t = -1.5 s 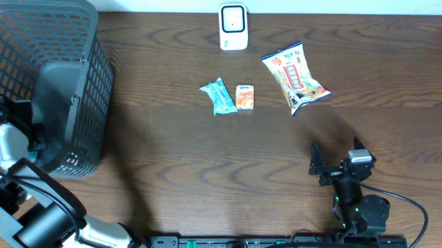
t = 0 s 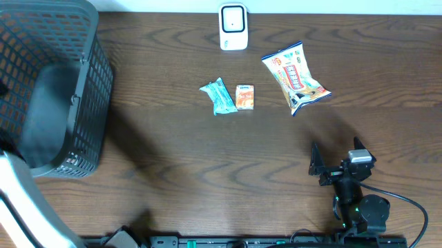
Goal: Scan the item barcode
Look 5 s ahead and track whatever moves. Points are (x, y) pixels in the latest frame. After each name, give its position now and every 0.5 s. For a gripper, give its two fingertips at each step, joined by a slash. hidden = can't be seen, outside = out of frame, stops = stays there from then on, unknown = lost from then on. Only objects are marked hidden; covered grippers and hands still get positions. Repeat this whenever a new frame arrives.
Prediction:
small teal tissue pack: hidden hidden hidden (263, 76) (266, 89) stops
robot's left gripper: outside (149, 10)/(155, 11) (245, 46)/(251, 46) (255, 69)/(272, 70) (249, 51)/(282, 58) (168, 34)/(209, 36) (29, 62)/(72, 37) (38, 68)/(78, 45) (44, 72)/(83, 49) (16, 82)/(49, 50) (12, 131)/(28, 95)

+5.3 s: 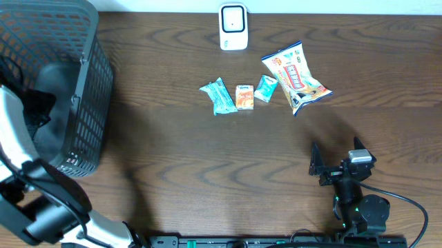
dark green packet with round white label: hidden hidden hidden hidden hidden hidden hidden (156, 48) (197, 81) (249, 123) (242, 122)
robot's left gripper: (33, 146)/(47, 114) (52, 164)/(60, 133) (62, 172)/(69, 142) (65, 169)/(73, 140) (70, 166)/(77, 142) (67, 156)/(73, 138) (25, 88)/(26, 64) (129, 58)/(138, 40) (228, 93)/(247, 87) (237, 121)/(264, 119) (214, 95)/(246, 88)

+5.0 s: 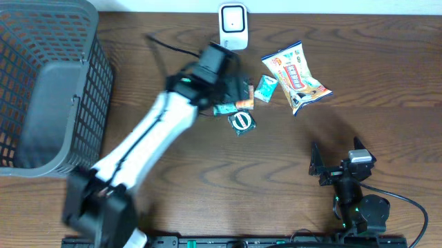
robot's left gripper: (214, 95)/(246, 88) (116, 105)/(145, 82) (107, 114)/(136, 89) stops
robot's right gripper: (315, 142)/(352, 138) (315, 142)/(352, 138) (315, 142)/(352, 138) (315, 142)/(352, 138) (315, 142)/(352, 138) (309, 144)/(344, 138) (291, 158)/(307, 147) (302, 158)/(320, 137) (322, 115)/(359, 100) (313, 74)/(349, 67) (296, 91)/(327, 89)

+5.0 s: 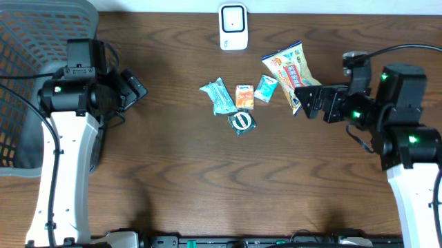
robot's right gripper: (296, 91)/(327, 89) (282, 114)/(311, 118) (276, 114)/(304, 116) (271, 117)/(300, 118) (271, 117)/(300, 118) (272, 111)/(300, 111) (287, 86)/(320, 86) (289, 75)/(312, 74) (271, 84)/(303, 73) (275, 88)/(301, 75) (277, 102)/(299, 83)

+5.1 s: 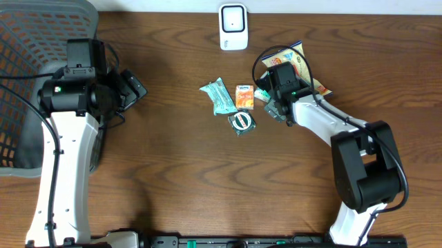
large cream snack bag: (296, 77) (299, 75) (296, 70) (280, 81) (279, 110) (282, 120) (284, 122) (285, 124) (285, 120) stops
robot's right gripper: (278, 106)/(298, 86) (299, 89)/(307, 82) (299, 89)/(299, 89) (283, 92)/(283, 92) (277, 128)/(277, 128) (298, 112)/(312, 119) (303, 111)/(329, 121) (289, 149)/(309, 163) (298, 145)/(308, 152) (327, 112)/(338, 121) (298, 128)/(298, 128)

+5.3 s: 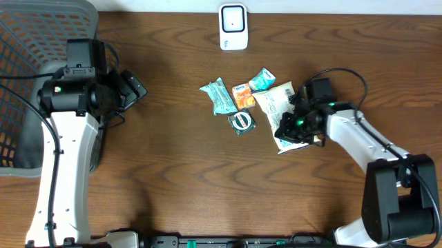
small teal tissue pack: (262, 81) (262, 81) (262, 81) (262, 81) (255, 76) stops
large cream snack bag: (286, 117) (291, 112) (291, 112) (291, 112) (283, 106) (283, 105) (305, 101) (305, 114) (308, 119) stops
robot's right gripper: (277, 135)/(277, 135) (302, 141)/(302, 141) (327, 109)/(342, 117) (304, 123)/(329, 138) (296, 117)/(310, 125) (305, 116)/(305, 116) (323, 100)/(323, 100) (337, 102)/(346, 108) (322, 106)/(339, 115) (294, 131)/(309, 144) (312, 120)/(327, 137)

